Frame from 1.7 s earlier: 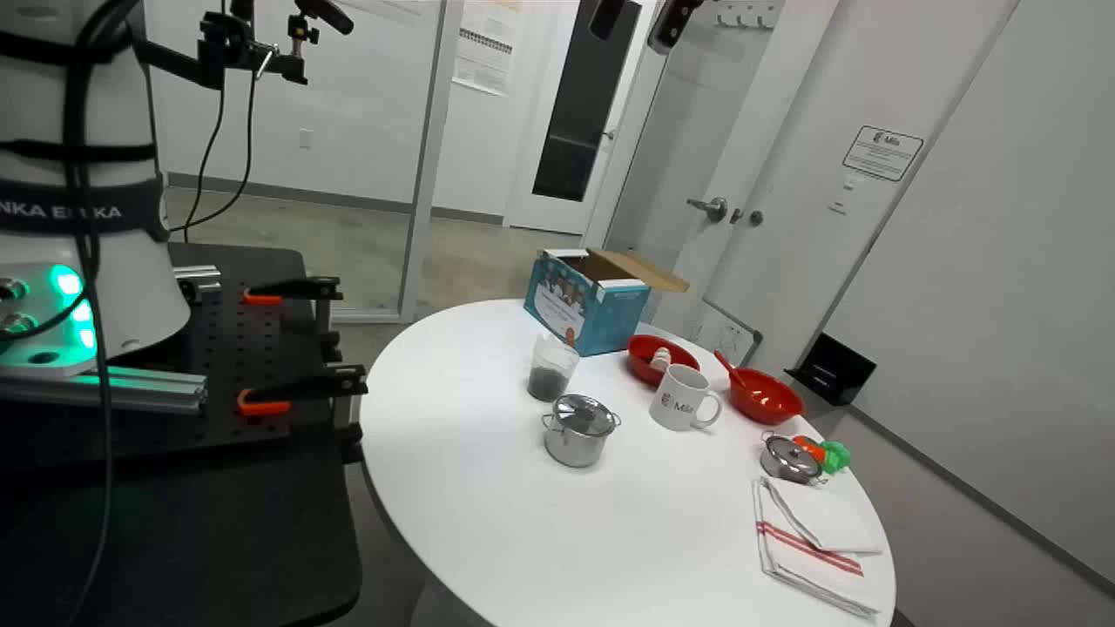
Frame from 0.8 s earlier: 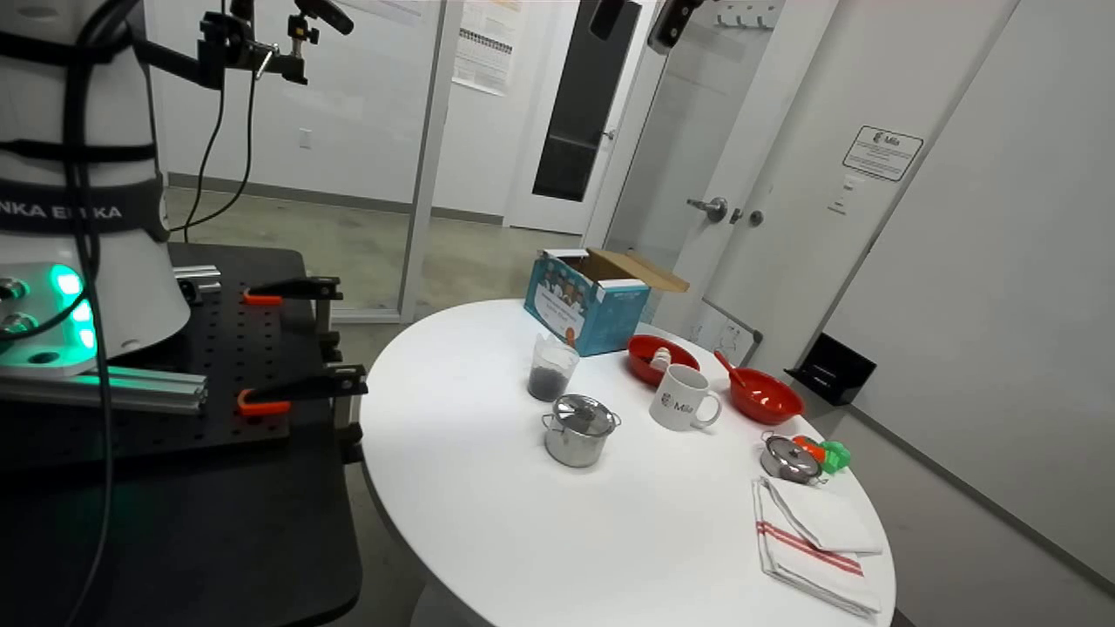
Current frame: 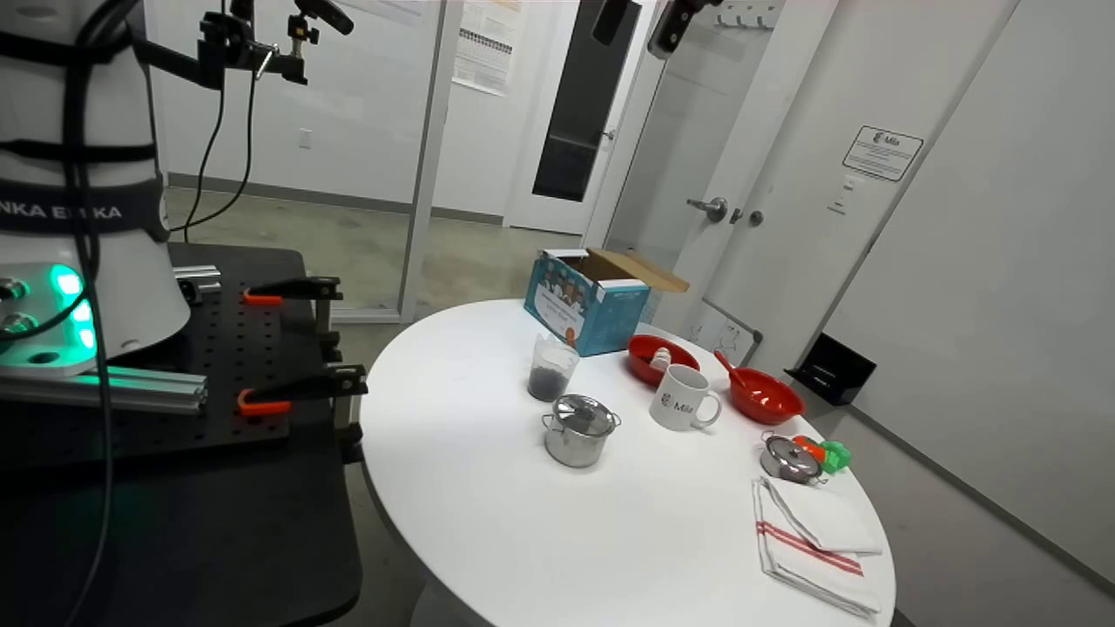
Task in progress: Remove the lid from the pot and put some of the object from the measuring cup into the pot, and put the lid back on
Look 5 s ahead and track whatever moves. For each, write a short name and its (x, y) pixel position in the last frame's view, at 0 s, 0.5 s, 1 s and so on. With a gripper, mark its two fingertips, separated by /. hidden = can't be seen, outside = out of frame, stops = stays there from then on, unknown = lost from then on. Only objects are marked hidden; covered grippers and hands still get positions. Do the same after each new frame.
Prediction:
gripper: (660, 59)/(606, 48) (687, 143)/(649, 127) (687, 166)/(650, 148) (624, 212)/(591, 188) (608, 272)/(588, 248) (594, 322)/(579, 296) (591, 323)/(574, 296) (593, 351)/(575, 322) (614, 379)/(593, 349) (610, 421)/(590, 387) (602, 428)/(584, 394)

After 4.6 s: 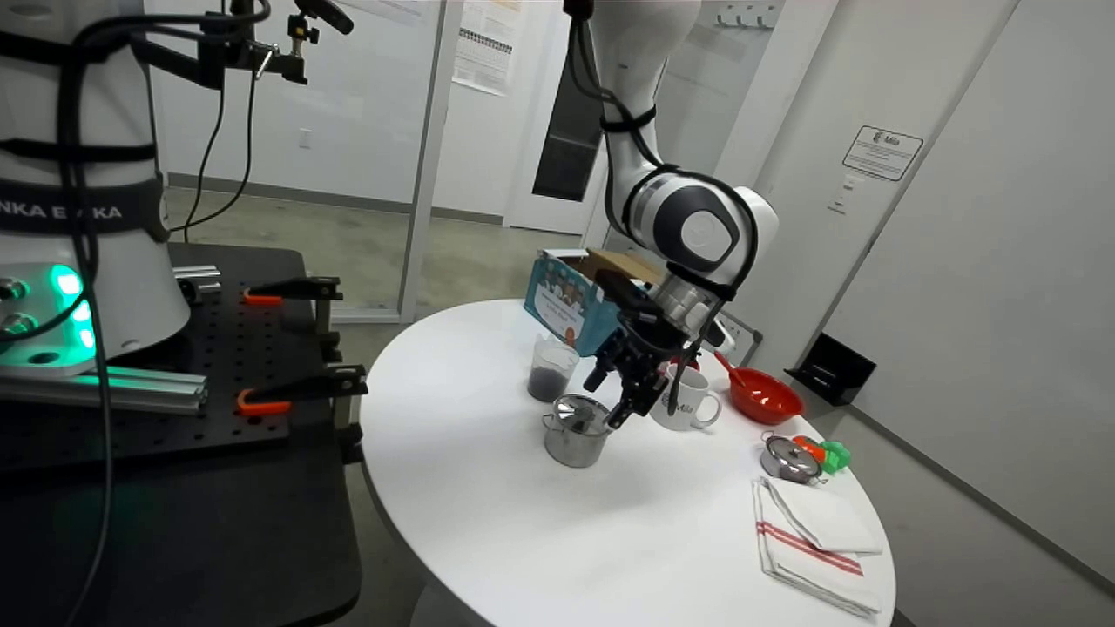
round steel pot lid: (584, 415) (584, 415) (584, 415) (584, 411) (587, 392) (588, 386) (583, 428) (572, 449) (559, 463) (550, 476) (544, 486)
gripper: (609, 426)/(589, 392) (599, 426)/(581, 392) (590, 425)/(576, 395) (585, 418)/(581, 409) (584, 401)/(584, 401) (590, 376)/(590, 376) (583, 422)/(583, 421) (577, 436)/(578, 435) (564, 453)/(564, 452) (550, 477)/(550, 476) (546, 483)/(546, 480)

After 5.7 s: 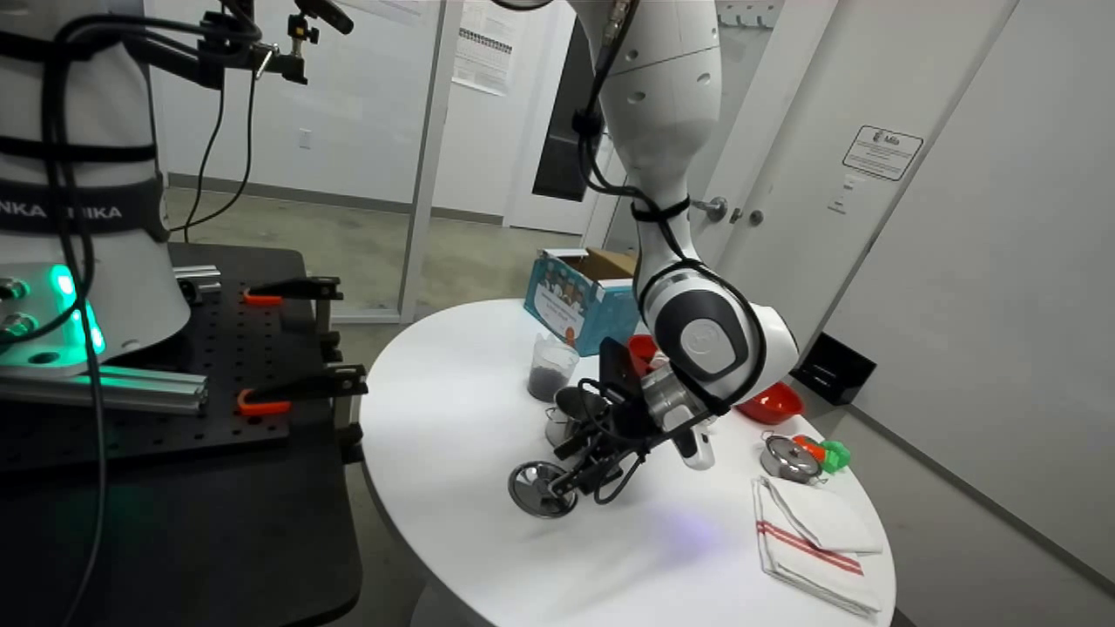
gripper: (552, 491)/(556, 459) (590, 431)/(585, 396) (600, 327)/(591, 305) (594, 284)/(583, 272) (577, 281)/(586, 274) (554, 288)/(579, 286) (526, 306)/(559, 315) (514, 310)/(548, 323) (525, 325)/(562, 336) (528, 330)/(564, 341) (535, 338)/(551, 343)

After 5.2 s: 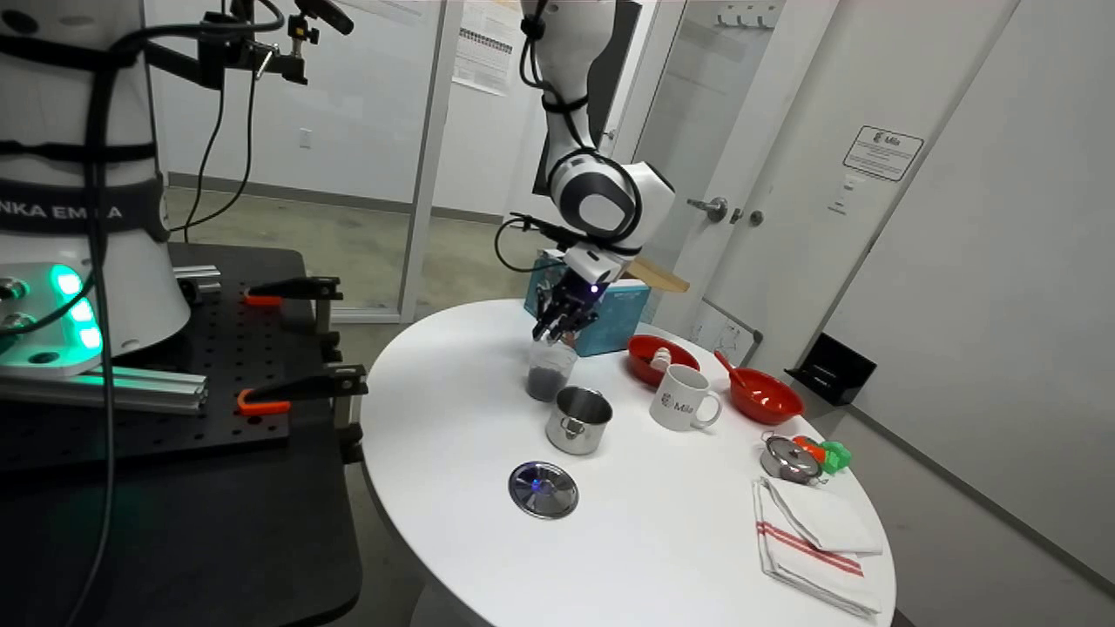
clear plastic measuring cup: (549, 367) (549, 363) (562, 342) (583, 338) (577, 331) (566, 336) (566, 339) (581, 335) (586, 335) (579, 339) (572, 343)
dark beans: (545, 383) (545, 378) (557, 358) (576, 353) (570, 343) (558, 345) (557, 347) (573, 341) (577, 339) (571, 341) (565, 346)
gripper: (537, 339)/(548, 343) (536, 334)/(548, 338) (546, 310)/(557, 314) (566, 305)/(577, 307) (565, 300)/(577, 301) (542, 300)/(553, 299) (556, 313)/(568, 312) (574, 300)/(585, 298) (576, 306)/(588, 305) (570, 303)/(582, 303) (562, 312)/(574, 311)

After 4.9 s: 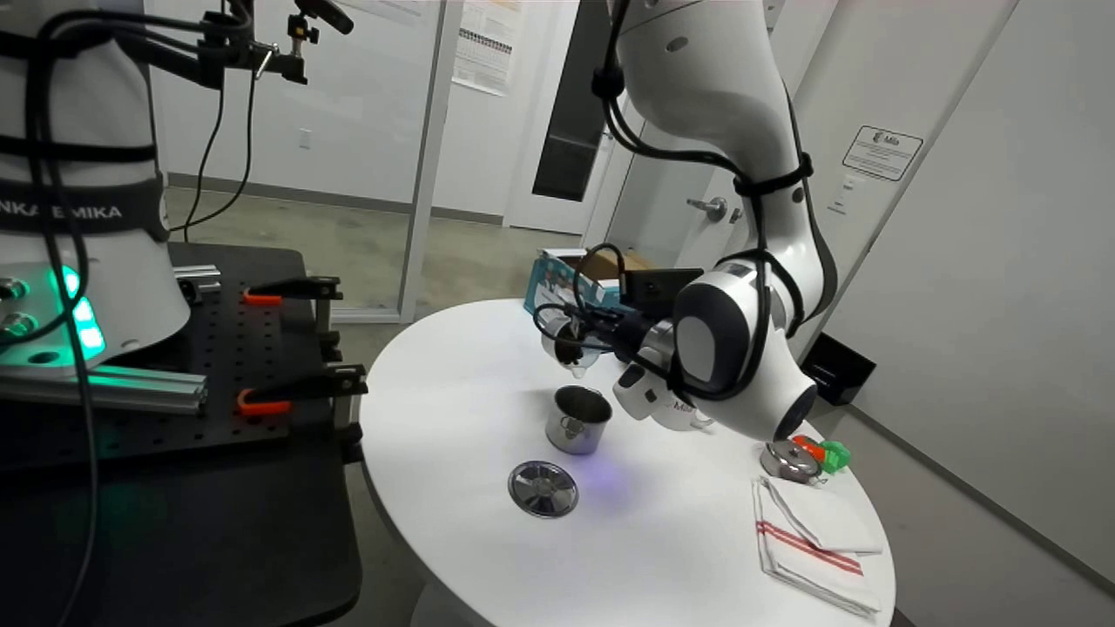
clear plastic measuring cup: (571, 341) (574, 350) (582, 343) (583, 341) (585, 341) (589, 343) (592, 339) (592, 335) (592, 332) stops
gripper: (562, 310)/(575, 309) (565, 319)/(579, 318) (571, 308)/(585, 307) (573, 305)/(588, 304) (571, 308)/(584, 306) (579, 311)/(593, 310) stops

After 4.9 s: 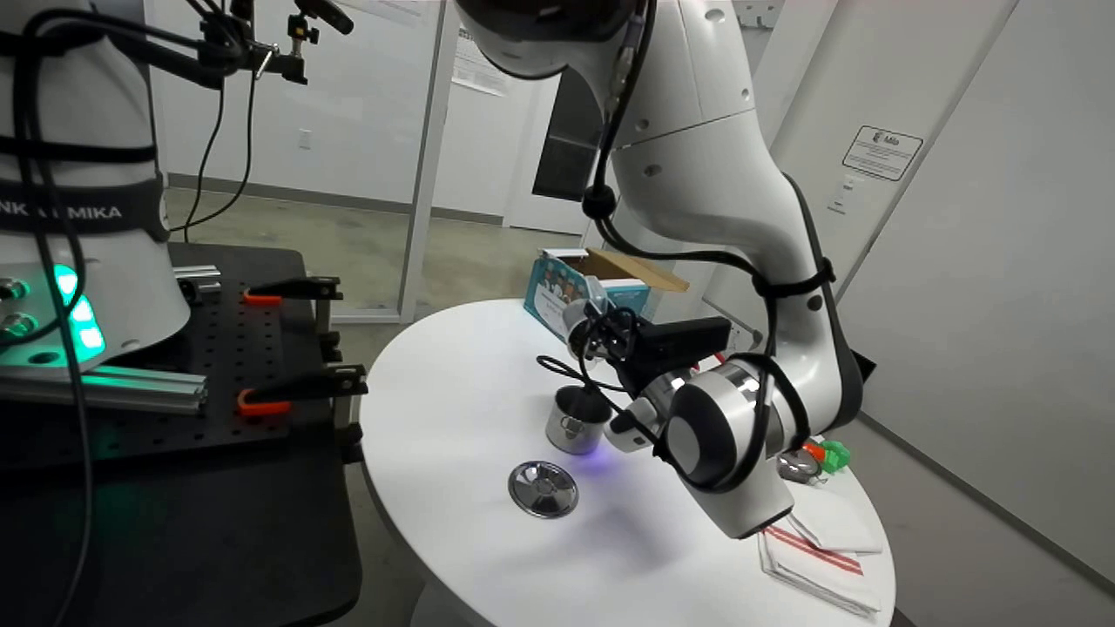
clear plastic measuring cup: (589, 327) (588, 325) (588, 322) (587, 319) (590, 325) (592, 331) (585, 324) (574, 326) (570, 334) (563, 338) (568, 359)
dark beans: (584, 340) (583, 346) (582, 354) (582, 362) (582, 382) (582, 402) stops
gripper: (582, 305)/(597, 304) (581, 303)/(595, 302) (583, 300)/(598, 298) (582, 300)/(597, 299) (583, 301)/(597, 300) (586, 309)/(600, 308) (582, 300)/(595, 298) (571, 294)/(581, 292) (562, 307)/(570, 305) (550, 309)/(557, 307) (550, 331)/(556, 331)

